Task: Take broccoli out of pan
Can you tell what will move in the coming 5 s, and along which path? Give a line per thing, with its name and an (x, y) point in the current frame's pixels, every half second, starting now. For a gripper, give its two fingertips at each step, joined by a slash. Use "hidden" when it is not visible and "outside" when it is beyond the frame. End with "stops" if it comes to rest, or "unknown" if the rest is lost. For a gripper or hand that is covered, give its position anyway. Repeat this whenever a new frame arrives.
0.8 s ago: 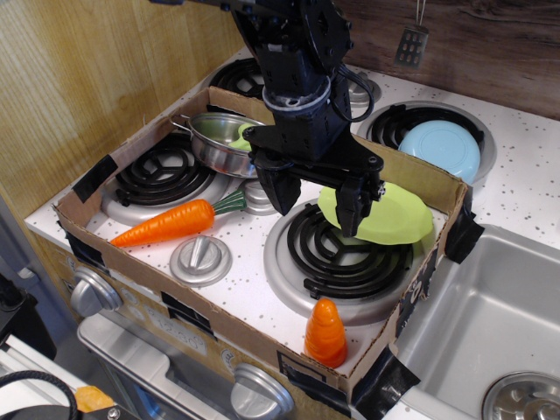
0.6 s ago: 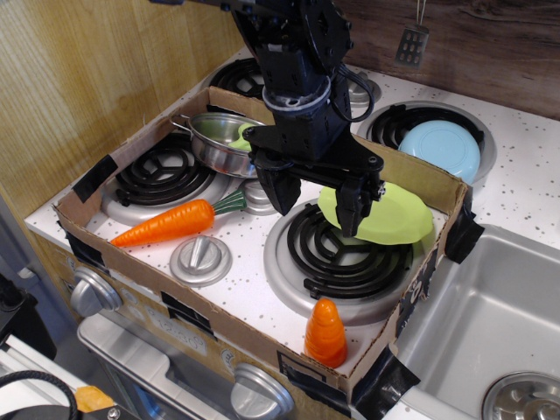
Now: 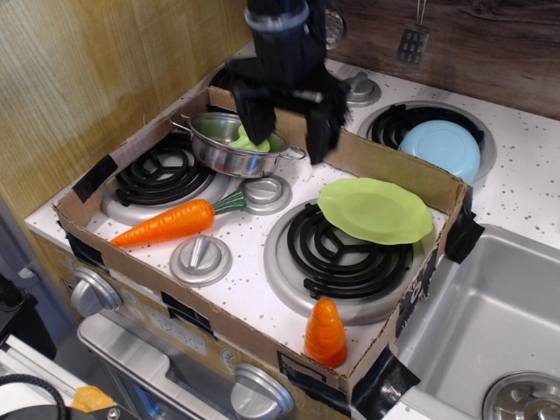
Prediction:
green toy broccoli: (250, 139) (250, 139) (250, 139) (250, 139) (249, 141) (247, 142) (235, 129) (208, 92) (196, 122) (209, 168) (237, 213)
black robot gripper: (258, 144)/(316, 163) (246, 101)/(295, 124) (239, 106)/(282, 133) (226, 124)/(266, 150) (224, 134)/(260, 155) (226, 141)/(258, 158) (218, 131)/(246, 148) (195, 95)/(221, 118) (181, 127)/(217, 150) (190, 174)/(235, 195) (213, 218)/(265, 239)

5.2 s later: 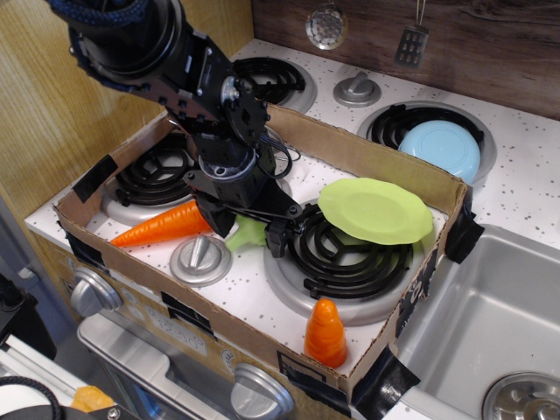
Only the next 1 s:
black robot gripper: (222, 236)/(277, 256) (225, 177)/(284, 203) (227, 117)/(291, 150)

